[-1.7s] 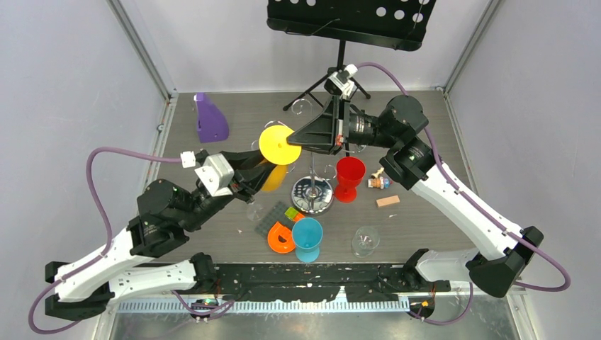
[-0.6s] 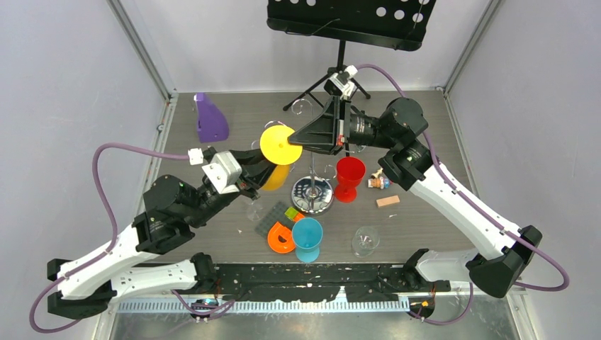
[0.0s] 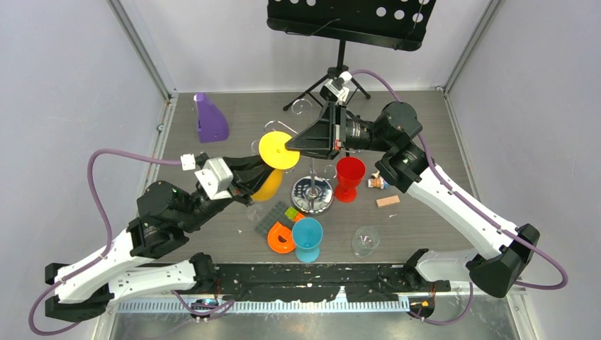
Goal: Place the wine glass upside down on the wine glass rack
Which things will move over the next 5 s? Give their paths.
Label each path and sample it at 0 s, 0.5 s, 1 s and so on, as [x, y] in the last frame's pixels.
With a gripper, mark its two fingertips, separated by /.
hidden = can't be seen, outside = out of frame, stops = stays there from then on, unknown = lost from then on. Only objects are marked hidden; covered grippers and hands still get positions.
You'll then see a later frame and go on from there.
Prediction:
yellow wine glass: [273, 164] [264, 172] [255, 180] [256, 189] [263, 194] [272, 194] [286, 191] [293, 185] [295, 180] [290, 172] [283, 168]
robot's left gripper: [279, 157]/[279, 159] [276, 162]/[277, 163] [257, 168]/[258, 169] [265, 178]/[266, 179] [269, 181]/[270, 182] [279, 183]/[280, 184] [293, 177]/[294, 178] [298, 171]/[299, 171] [297, 165]/[298, 166] [293, 158]/[294, 158] [283, 153]/[284, 153]
robot's right gripper: [287, 145]/[287, 145] [290, 139]/[288, 144] [311, 113]/[312, 115] [325, 123]/[340, 114] [314, 137]/[326, 126] [313, 135]/[317, 131] stops

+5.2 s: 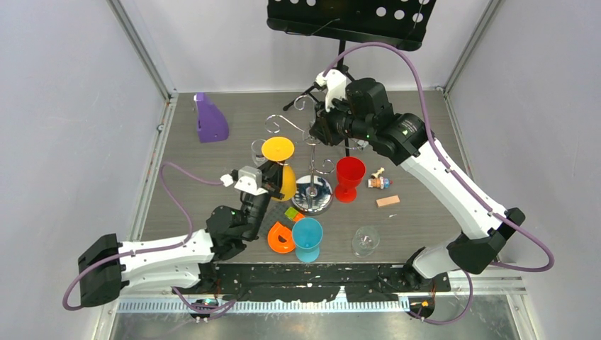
yellow wine glass: [281, 168] [290, 172] [292, 175] stops
red wine glass: [348, 178] [348, 178] [348, 178] [348, 178] [348, 178] [348, 178] [348, 178] [348, 178] [351, 178] [364, 162] [406, 127]
robot's left gripper: [280, 155]/[281, 156] [293, 163]/[295, 163] [291, 162]/[299, 167] [268, 166]/[284, 175] [251, 175]/[267, 184] [241, 184]/[259, 190] [237, 192]/[256, 196] [236, 192]/[256, 196] [236, 192]/[255, 196] [226, 183]/[246, 187] [221, 173]/[242, 180]
robot's right gripper: [313, 131]/[316, 129] [313, 130]/[316, 129] [314, 131]/[317, 129] [309, 134]/[319, 127] [311, 127]/[326, 118] [392, 130]/[412, 131] [363, 159]/[380, 161] [357, 166]/[370, 168] [362, 171]/[368, 171] [378, 163]/[378, 163] [442, 134]/[443, 134]

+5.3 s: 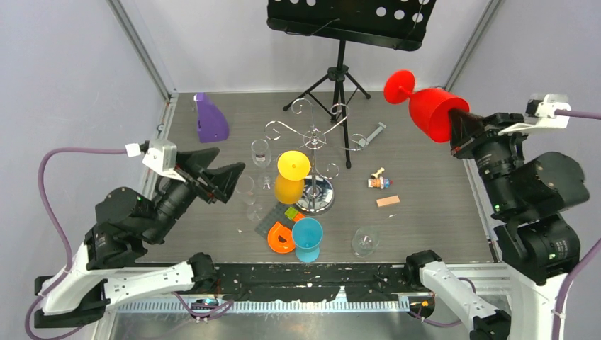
red wine glass: [429, 108] [376, 109] [358, 120] [353, 130] [347, 146] [352, 181] [368, 205] [367, 206] [368, 211] [376, 195] [384, 177]
robot's left gripper: [222, 151]/[246, 162] [264, 117]/[292, 134] [281, 114]/[308, 131] [297, 116]/[310, 123] [296, 124]/[297, 124] [323, 149]/[323, 150] [345, 163]/[345, 164] [348, 168]/[349, 169] [350, 171]/[351, 172] [294, 118]/[317, 143] [308, 118]/[333, 134]
robot's right gripper: [452, 109]/[453, 109] [388, 104]/[389, 104] [388, 112]/[389, 112] [378, 119]/[378, 119] [387, 136]/[397, 129] [386, 165]/[398, 146] [357, 194]/[362, 178] [354, 191]/[357, 183] [352, 187]/[353, 186] [374, 170]/[375, 169] [382, 153]/[384, 152]

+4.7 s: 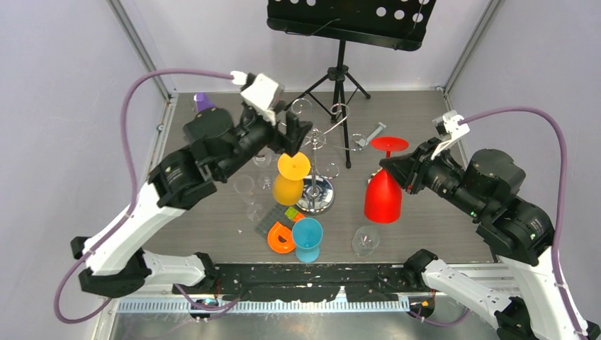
red wine glass: [384, 184] [383, 169] [379, 164] [368, 170] [355, 180] [347, 179] [340, 182] [331, 185] [326, 186] [322, 187] [318, 188]
robot's left gripper: [287, 107]/[312, 124] [307, 119]/[330, 132] [310, 129]/[327, 137] [312, 130]/[324, 136] stops
robot's right gripper: [382, 160]/[384, 159] [382, 148]/[384, 147] [379, 146]/[381, 145] [366, 152]/[368, 151] [349, 168]/[350, 166] [342, 164]/[343, 162] [334, 171]/[335, 169] [325, 172]/[326, 171] [322, 176]/[323, 174] [318, 175]/[319, 173] [315, 176]/[316, 174]

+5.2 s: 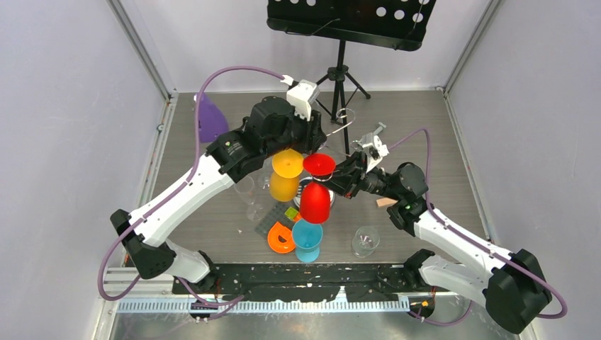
red wine glass: [316, 189] [316, 193] [323, 193] [324, 191] [322, 193] [325, 195] [330, 188] [326, 187] [323, 191] stops
robot's left gripper: [315, 133]/[326, 138] [316, 134]/[325, 138] [318, 135]/[327, 140] [318, 135]/[327, 139] [317, 135]/[326, 139] [318, 136]/[327, 140] [318, 135]/[327, 140] [318, 135]/[327, 140] [313, 133]/[328, 139] [299, 127]/[327, 139] [242, 150]/[272, 156]
robot's right gripper: [314, 177]/[314, 175] [314, 180]/[314, 179] [319, 183]/[319, 181] [320, 180]/[320, 178] [316, 182]/[316, 180] [322, 187]/[322, 185] [325, 177]/[326, 175] [330, 184]/[338, 167] [343, 193]/[355, 170] [346, 199]/[360, 176] [351, 203]/[366, 183]

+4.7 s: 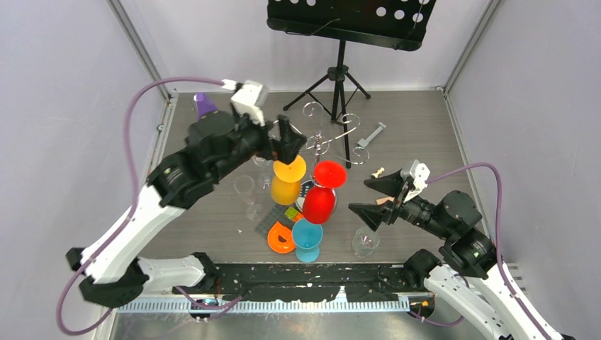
blue wine glass: [307, 239] [307, 239] [307, 239] [307, 239] [307, 239] [307, 239] [309, 242] [311, 251] [310, 260] [317, 237] [323, 214]
robot's left gripper: [273, 126]/[304, 137] [238, 181]/[266, 184] [266, 209]/[296, 215] [276, 212]/[303, 212] [279, 223]/[304, 223] [282, 234]/[302, 234] [293, 239]/[304, 239] [293, 243]/[293, 243] [295, 245]/[296, 246] [280, 196]/[281, 197] [301, 177]/[301, 177]
robot's right gripper: [349, 203]/[363, 181] [352, 199]/[369, 182] [355, 196]/[373, 181] [360, 196]/[380, 181] [360, 196]/[380, 180] [361, 197]/[381, 182] [362, 199]/[382, 183] [366, 195]/[388, 179] [379, 183]/[404, 171] [390, 186]/[412, 170] [370, 199]/[380, 185]

